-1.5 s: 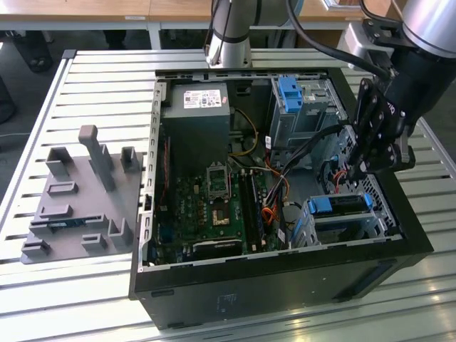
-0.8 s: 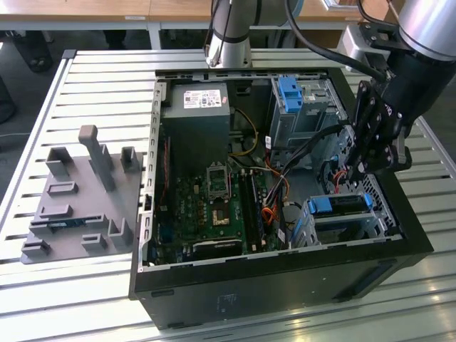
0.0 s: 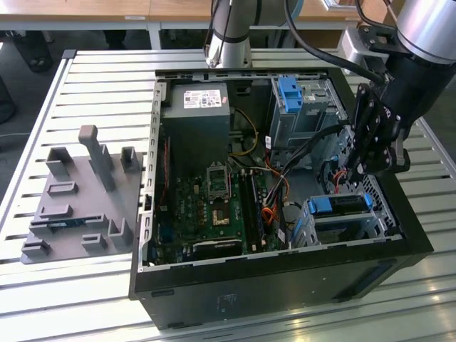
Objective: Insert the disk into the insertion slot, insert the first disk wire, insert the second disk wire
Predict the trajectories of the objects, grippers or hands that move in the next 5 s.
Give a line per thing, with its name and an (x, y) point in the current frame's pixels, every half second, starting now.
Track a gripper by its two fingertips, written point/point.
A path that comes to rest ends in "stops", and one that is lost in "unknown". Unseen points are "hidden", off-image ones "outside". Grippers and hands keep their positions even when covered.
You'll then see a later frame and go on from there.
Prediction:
gripper: (357, 156)/(362, 165) (359, 159)/(360, 162) (359, 159)/(361, 162) (359, 159)/(361, 163) (360, 160)/(362, 163) (360, 164)/(362, 167) (359, 166)/(362, 169) (361, 168)/(363, 171) (360, 169)/(363, 172) (361, 171)/(363, 174) (361, 173)/(364, 176)

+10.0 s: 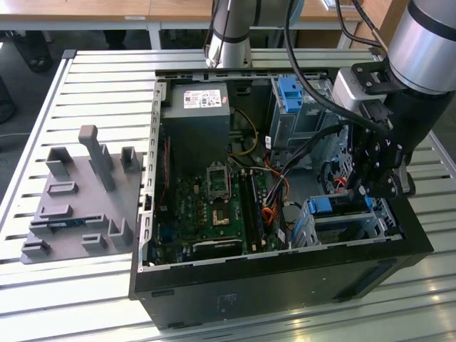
gripper: (361, 172)/(366, 179) (364, 174)/(364, 175) (364, 174)/(364, 174) (364, 173)/(364, 174) (364, 173)/(365, 173) (366, 170)/(366, 171) (367, 168)/(367, 168) (357, 170)/(358, 170) (347, 166)/(347, 167) (342, 161)/(342, 162) (340, 157)/(340, 157)

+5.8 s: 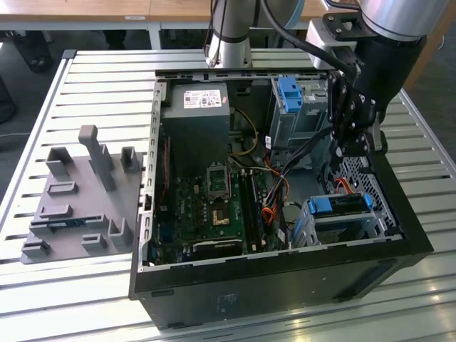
gripper: (336, 153)/(337, 153) (334, 151)/(336, 154) (333, 153)/(337, 160) (334, 156)/(339, 163) (335, 159)/(340, 165) (336, 161)/(338, 163) (332, 155)/(333, 157) (332, 157)/(334, 160) (336, 165)/(338, 168) (335, 163)/(337, 166) (337, 167)/(339, 170)

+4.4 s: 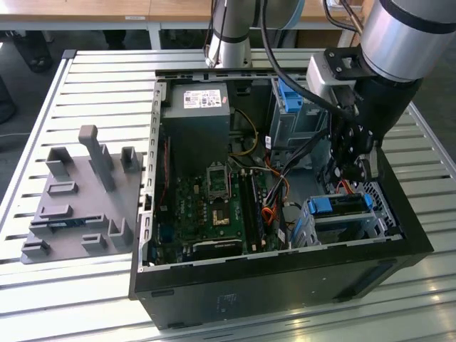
dark blue disk data wire: (325, 180) (325, 181) (325, 183) (326, 184) (326, 185) (326, 186) stops
gripper: (336, 164)/(337, 167) (337, 166)/(338, 169) (339, 170)/(341, 173) (340, 172)/(342, 175) (342, 176)/(344, 178) (343, 178)/(345, 180) (345, 178)/(347, 181) (345, 177)/(346, 180) (346, 179)/(347, 181) stops

